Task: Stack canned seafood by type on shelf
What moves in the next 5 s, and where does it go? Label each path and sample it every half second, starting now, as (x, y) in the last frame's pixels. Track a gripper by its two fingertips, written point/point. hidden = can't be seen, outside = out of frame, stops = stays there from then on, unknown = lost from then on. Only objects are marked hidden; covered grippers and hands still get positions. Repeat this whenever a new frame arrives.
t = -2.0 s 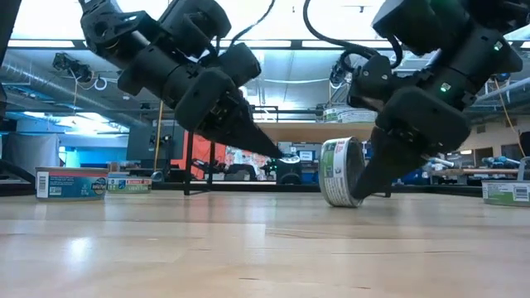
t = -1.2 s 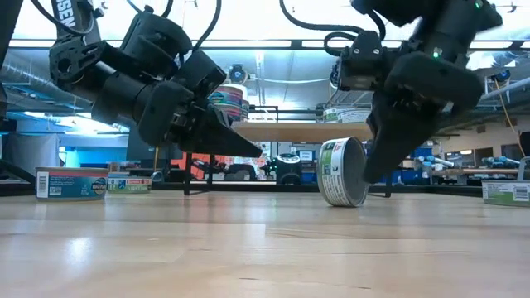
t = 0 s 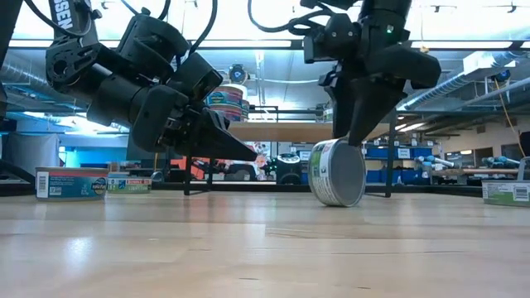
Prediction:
green-label tuna can: (337, 172) (336, 172) (336, 173) (335, 173) (336, 173) (338, 173) (340, 177) (341, 186) (342, 195) (341, 198) (338, 198)
robot's left gripper: (255, 157)/(255, 157) (255, 158)/(255, 158) (255, 158)/(254, 158) (254, 158)/(254, 158) (252, 162)/(251, 163) (250, 166)/(250, 166) (250, 166)/(250, 166) (251, 166)/(251, 166) (251, 160)/(250, 160) (260, 165)/(260, 165) (284, 166)/(283, 160)
robot's right gripper: (355, 146)/(339, 142) (342, 142)/(325, 138) (338, 141)/(322, 142) (340, 145)/(325, 145) (340, 144)/(326, 146) (344, 143)/(330, 147) (346, 144)/(334, 148) (344, 144)/(339, 146) (336, 124)/(336, 127) (406, 153)/(405, 154) (394, 201)/(393, 202)

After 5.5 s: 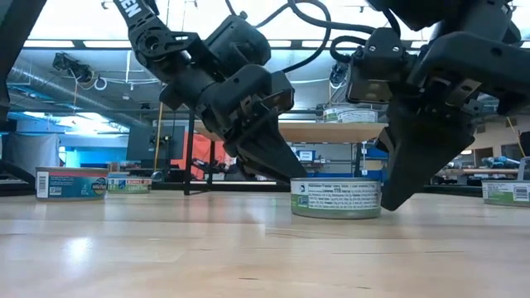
green-label tuna can: (335, 198) (306, 173) (368, 191) (374, 192) (370, 193) (365, 194) (358, 195) (349, 195) (345, 192) (341, 185) (330, 174)
robot's left gripper: (300, 192)/(301, 186) (286, 207)/(286, 207) (290, 202)/(290, 202) (292, 194)/(292, 194) (297, 185)/(297, 185) (299, 182)/(299, 182) (317, 165)/(317, 164) (317, 168)/(317, 168) (316, 185)/(316, 185) (311, 192)/(311, 192) (309, 194)/(309, 194)
robot's right gripper: (390, 207)/(389, 207) (389, 205)/(388, 205) (390, 170)/(390, 170) (390, 170)/(390, 170) (349, 167)/(349, 167) (415, 165)/(415, 165) (412, 204)/(412, 205) (393, 198)/(392, 198) (386, 193)/(386, 193) (371, 172)/(371, 172) (344, 151)/(344, 151)

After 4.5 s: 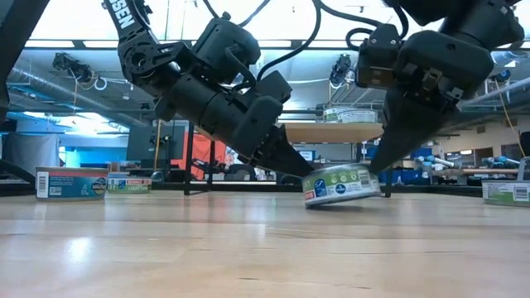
green-label tuna can: (341, 185) (330, 174) (317, 172) (315, 172) (314, 172) (316, 172) stops
robot's left gripper: (311, 192)/(311, 192) (309, 194)/(309, 194) (302, 205)/(302, 205) (289, 195)/(289, 195) (263, 194)/(263, 194) (252, 197)/(252, 197) (245, 186)/(245, 186) (245, 185)/(245, 185) (245, 185)/(245, 185) (243, 190)/(242, 190) (239, 194)/(239, 195)
robot's right gripper: (371, 172)/(371, 172) (344, 151)/(344, 151) (322, 144)/(322, 144) (318, 142)/(319, 143) (315, 138)/(316, 140) (303, 120)/(306, 125) (297, 101)/(301, 106) (322, 104)/(317, 107) (320, 106)/(316, 112) (332, 126)/(312, 123) (335, 136)/(305, 131)

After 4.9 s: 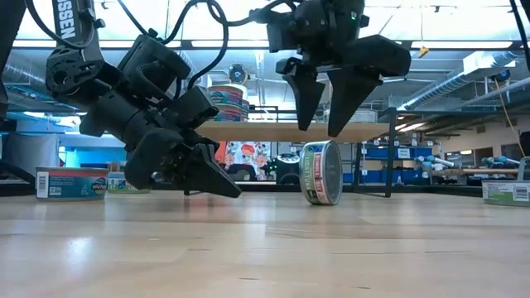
green-label tuna can: (320, 173) (320, 173) (320, 173) (320, 173) (320, 173) (320, 173) (320, 173) (323, 173) (327, 172) (327, 130) (339, 71)
robot's right gripper: (334, 135)/(305, 130) (335, 150)/(303, 142) (334, 152)/(305, 147) (333, 152)/(304, 147) (333, 152)/(304, 147) (332, 152)/(304, 147) (328, 153)/(302, 148) (334, 163)/(311, 161) (334, 171)/(319, 169) (328, 126)/(317, 126) (333, 63)/(330, 64)

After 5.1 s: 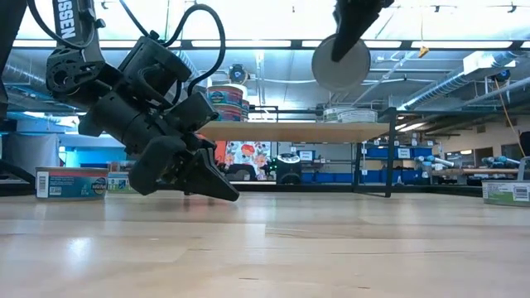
green-label tuna can: (341, 63) (343, 56) (343, 60) (345, 70) (349, 86) (347, 94) (348, 95) (352, 95) (351, 95) (352, 94) (355, 94)
robot's right gripper: (336, 62)/(334, 62) (336, 51)/(341, 55) (335, 54)/(341, 58) (337, 65)/(346, 70) (343, 81)/(352, 86) (339, 85)/(347, 91) (341, 90)/(349, 98) (343, 95)/(355, 106) (339, 91)/(356, 106) (345, 84)/(361, 97) (351, 91)/(362, 98)

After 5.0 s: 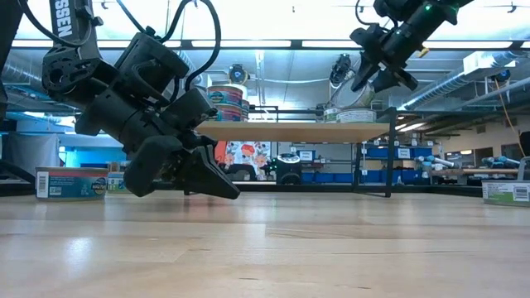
robot's right gripper: (351, 90)/(361, 98) (342, 88)/(351, 96) (344, 96)/(354, 105) (343, 96)/(358, 108) (342, 95)/(358, 107) (342, 95)/(358, 107) (341, 87)/(356, 100) (344, 87)/(358, 97) (349, 91)/(358, 97) (341, 81)/(353, 93) (340, 75)/(348, 84)

